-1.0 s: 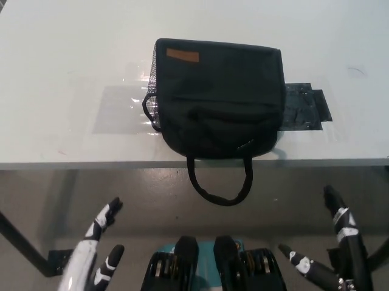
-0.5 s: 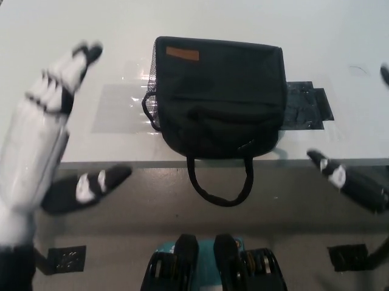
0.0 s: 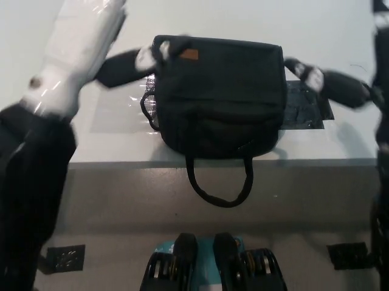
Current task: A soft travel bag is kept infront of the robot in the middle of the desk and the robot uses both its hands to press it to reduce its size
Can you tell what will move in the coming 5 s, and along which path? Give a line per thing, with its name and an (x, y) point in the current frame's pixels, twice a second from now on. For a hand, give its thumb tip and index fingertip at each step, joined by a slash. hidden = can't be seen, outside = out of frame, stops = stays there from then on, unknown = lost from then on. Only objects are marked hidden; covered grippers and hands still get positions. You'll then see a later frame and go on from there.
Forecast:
black soft travel bag: (219, 98) (219, 98) (219, 98) (219, 98) (219, 98) (219, 98) (218, 104) (216, 114) (215, 125) (214, 127) (217, 116)
left robot hand: (189, 41)/(159, 0) (211, 13)/(187, 0) (225, 14)/(198, 0) (214, 42)/(187, 0) (203, 52)/(176, 10) (218, 70)/(188, 31) (220, 91)/(191, 52) (219, 114)/(189, 77) (218, 133)/(187, 96) (216, 130)/(186, 91) (211, 94)/(187, 51)
right robot hand: (286, 62)/(365, 0) (236, 36)/(283, 0) (224, 41)/(250, 1) (241, 65)/(267, 6) (236, 70)/(258, 10) (221, 59)/(244, 0) (217, 92)/(241, 44) (214, 114)/(240, 68) (214, 127)/(240, 76) (214, 127)/(241, 75) (219, 112)/(246, 56)

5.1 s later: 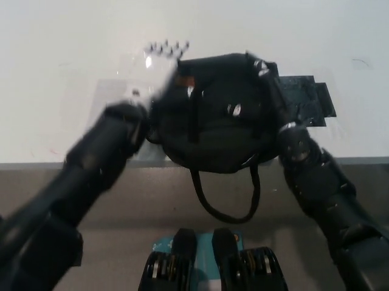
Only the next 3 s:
left robot hand: (210, 87)/(187, 43) (231, 25)/(204, 0) (238, 2)/(205, 0) (242, 29)/(222, 3) (194, 178)/(183, 89) (142, 286)/(137, 218) (131, 290)/(129, 246)
right robot hand: (219, 109)/(247, 53) (222, 55)/(263, 0) (260, 36)/(309, 0) (295, 22)/(364, 0) (310, 161)/(366, 69) (296, 271)/(341, 197) (291, 290)/(322, 234)

